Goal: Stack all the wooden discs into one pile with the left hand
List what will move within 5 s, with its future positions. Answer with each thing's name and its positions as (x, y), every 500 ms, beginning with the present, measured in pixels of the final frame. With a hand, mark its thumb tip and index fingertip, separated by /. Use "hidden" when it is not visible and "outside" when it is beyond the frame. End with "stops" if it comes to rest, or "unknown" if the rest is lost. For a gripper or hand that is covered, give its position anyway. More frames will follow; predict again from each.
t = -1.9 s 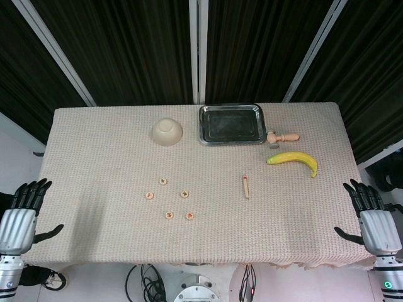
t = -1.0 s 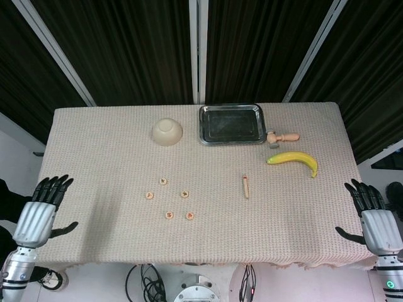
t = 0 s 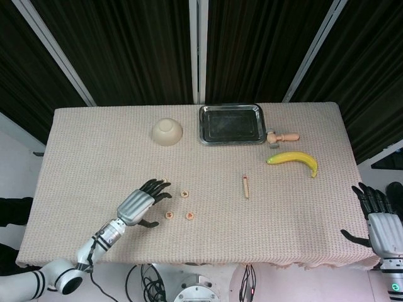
wooden disc with red character: (169, 215) (169, 215) (169, 215) (170, 214) (159, 205) (151, 199) (149, 197) stops
left robot hand: (158, 223)/(171, 197) (164, 221)/(172, 203) (167, 219)/(172, 207) (168, 219)/(171, 209) (157, 209)/(160, 200) (149, 203)/(151, 194) (148, 201)/(150, 192) (147, 200)/(149, 191) (146, 198)/(149, 190) (147, 198)/(150, 189) (149, 200)/(155, 186)

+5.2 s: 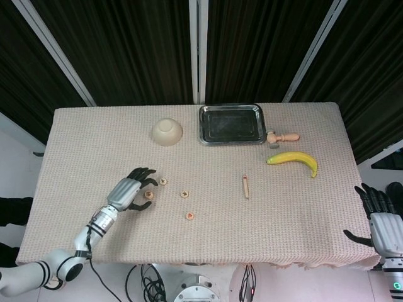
wooden disc with black character: (163, 181) (163, 181) (163, 181) (163, 181) (163, 180) (161, 184) (153, 194) (149, 194) stops
left robot hand: (151, 202)/(157, 185) (162, 190)/(168, 174) (166, 186)/(170, 174) (164, 185)/(165, 177) (163, 184)/(164, 176) (160, 189)/(161, 180) (152, 198)/(154, 189) (148, 199)/(150, 190) (148, 198)/(151, 189) (150, 199)/(154, 187) (166, 196)/(171, 184)

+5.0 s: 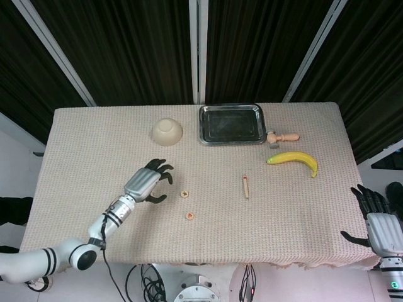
wooden disc with black character: (184, 194) (184, 194) (184, 194) (183, 194) (178, 190) (165, 186) (151, 191) stops
left robot hand: (166, 196)/(171, 184) (176, 198)/(182, 186) (181, 200)/(186, 189) (182, 200)/(186, 191) (177, 195)/(180, 186) (163, 191)/(166, 182) (150, 196)/(153, 187) (148, 198)/(150, 188) stops

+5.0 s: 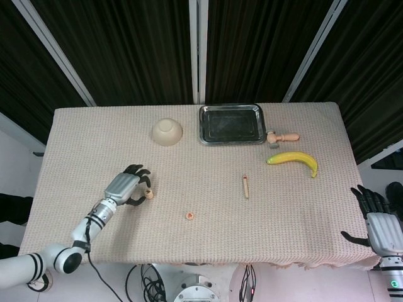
wooden disc with red character: (190, 216) (190, 216) (190, 216) (190, 216) (190, 216) (190, 216) (189, 216) (188, 218) (178, 210) (158, 194) (149, 191)
left robot hand: (145, 197)/(149, 187) (145, 198)/(149, 188) (157, 206)/(166, 188) (180, 217)/(191, 200) (186, 221)/(194, 208) (187, 223)/(194, 211) (188, 223)/(192, 213) (187, 222)/(191, 214) (177, 214)/(180, 206) (157, 199)/(159, 190) (148, 197)/(150, 187)
right robot hand: (341, 232)/(351, 188) (341, 232)/(351, 188) (339, 231)/(349, 188) (340, 232)/(349, 188) (341, 232)/(351, 188) (342, 233)/(352, 189) (342, 233)/(352, 189) (342, 233)/(352, 189) (341, 233)/(351, 189) (338, 233)/(347, 189) (334, 233)/(341, 189)

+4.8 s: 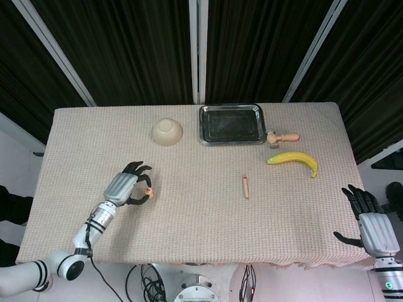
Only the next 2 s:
left robot hand: (148, 196)/(150, 186) (149, 197)/(150, 187) (148, 197)/(150, 188) (146, 197)/(149, 187) (142, 197)/(148, 178)

